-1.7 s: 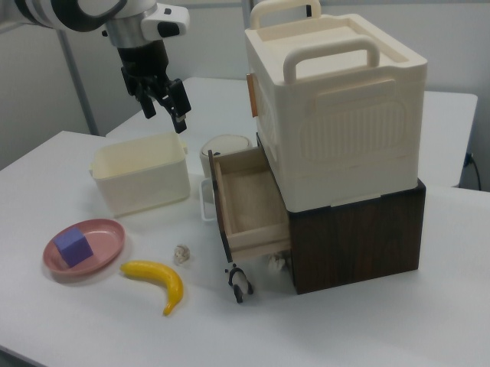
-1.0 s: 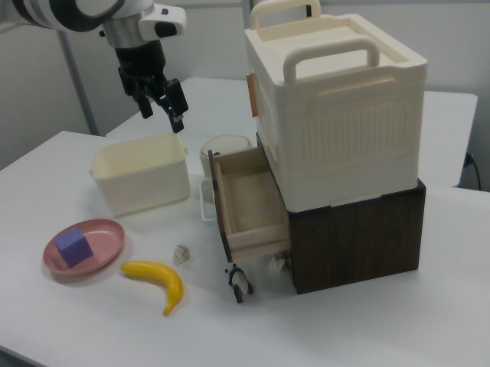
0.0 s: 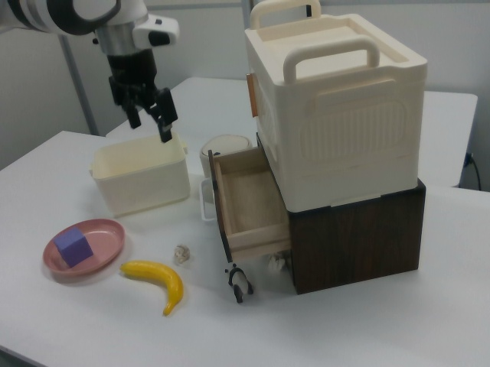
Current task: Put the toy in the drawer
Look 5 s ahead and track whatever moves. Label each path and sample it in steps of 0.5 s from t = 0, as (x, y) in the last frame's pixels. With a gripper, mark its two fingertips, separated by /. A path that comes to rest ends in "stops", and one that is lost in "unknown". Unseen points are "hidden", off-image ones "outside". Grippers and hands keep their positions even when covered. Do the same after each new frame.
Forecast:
gripper: (167, 140)/(139, 128) (157, 172)/(127, 171) (164, 187)/(132, 199) (174, 214)/(143, 232) (187, 222)/(165, 246) (201, 231)/(186, 252) (205, 237)/(189, 258) (219, 244)/(191, 272) (218, 254)/(188, 282) (216, 261)/(186, 288) (222, 262)/(191, 288)

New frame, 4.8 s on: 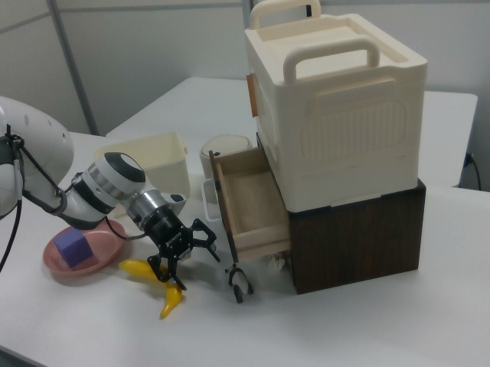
panda toy: (240, 283) (240, 283) (240, 283) (240, 283) (240, 283) (234, 282) (227, 281) (215, 273) (196, 255) (178, 236) (180, 201)
yellow banana: (160, 281) (167, 277) (175, 272) (182, 270) (191, 274) (193, 273) (193, 271) (187, 269) (171, 267) (155, 265) (155, 265)
gripper: (218, 262)/(187, 289) (228, 262)/(196, 288) (237, 263)/(205, 287) (241, 264)/(208, 289) (247, 271)/(216, 293) (243, 283)/(231, 292) (243, 283)/(230, 292) (218, 274)/(206, 283) (190, 267)/(179, 275) (182, 235)/(172, 241) (187, 199)/(176, 203)

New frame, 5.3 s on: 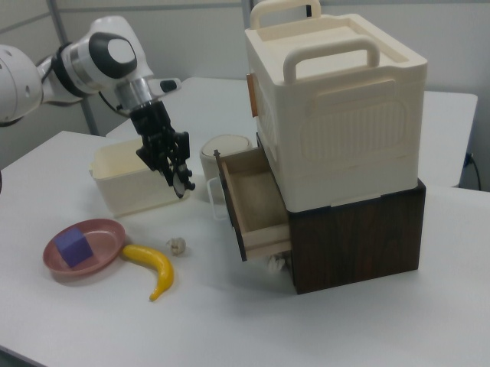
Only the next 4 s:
panda toy: (181, 180) (211, 166) (242, 152) (258, 176) (269, 190) stops
gripper: (186, 183)/(175, 186) (204, 161)/(194, 162) (245, 157)/(235, 156) (255, 151)/(229, 151) (252, 152)/(226, 150) (224, 127)/(200, 120) (189, 125)/(167, 114) (184, 126)/(159, 117) (163, 142)/(132, 137)

